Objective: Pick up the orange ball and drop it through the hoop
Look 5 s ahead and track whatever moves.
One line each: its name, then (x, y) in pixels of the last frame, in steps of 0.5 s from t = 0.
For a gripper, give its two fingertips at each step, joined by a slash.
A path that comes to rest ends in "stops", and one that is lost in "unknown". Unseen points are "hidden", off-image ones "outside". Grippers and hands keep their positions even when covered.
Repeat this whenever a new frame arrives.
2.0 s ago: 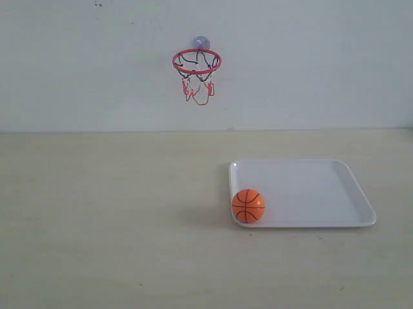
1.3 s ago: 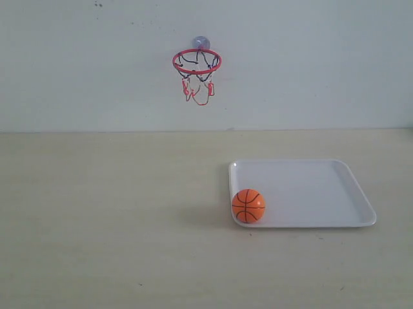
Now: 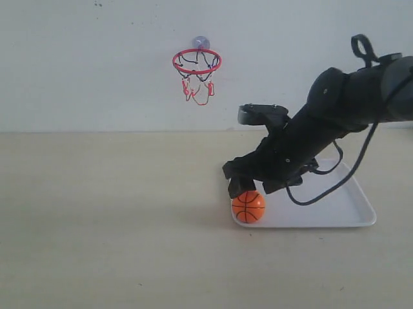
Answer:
orange mini basketball: (248, 206) (248, 202) (231, 100) (207, 57) (198, 37) (201, 39) (204, 46) (189, 77) (146, 124) (101, 137) (50, 150)
robot's right gripper: (231, 193)/(264, 189) (232, 208)/(260, 205) (218, 63)/(244, 71) (196, 21)/(215, 36) (187, 25)/(206, 40) (190, 30)/(210, 44) (193, 32)/(214, 47) (190, 37)/(222, 55) (215, 43)/(218, 45) (262, 62)/(262, 62) (267, 73)/(267, 73)

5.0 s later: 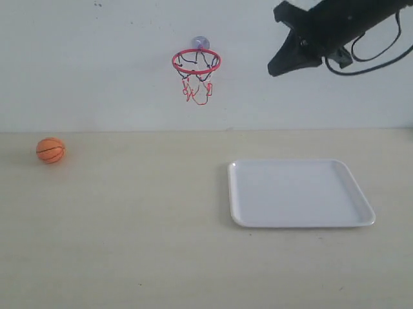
orange mini basketball: (50, 150) (13, 169) hidden hidden hidden (7, 308) (42, 308) (62, 308) (61, 291) (62, 274) (66, 273)
robot's right gripper: (267, 73)/(267, 73) (246, 231)/(246, 231) outside (257, 280)/(257, 280) outside outside outside outside stops

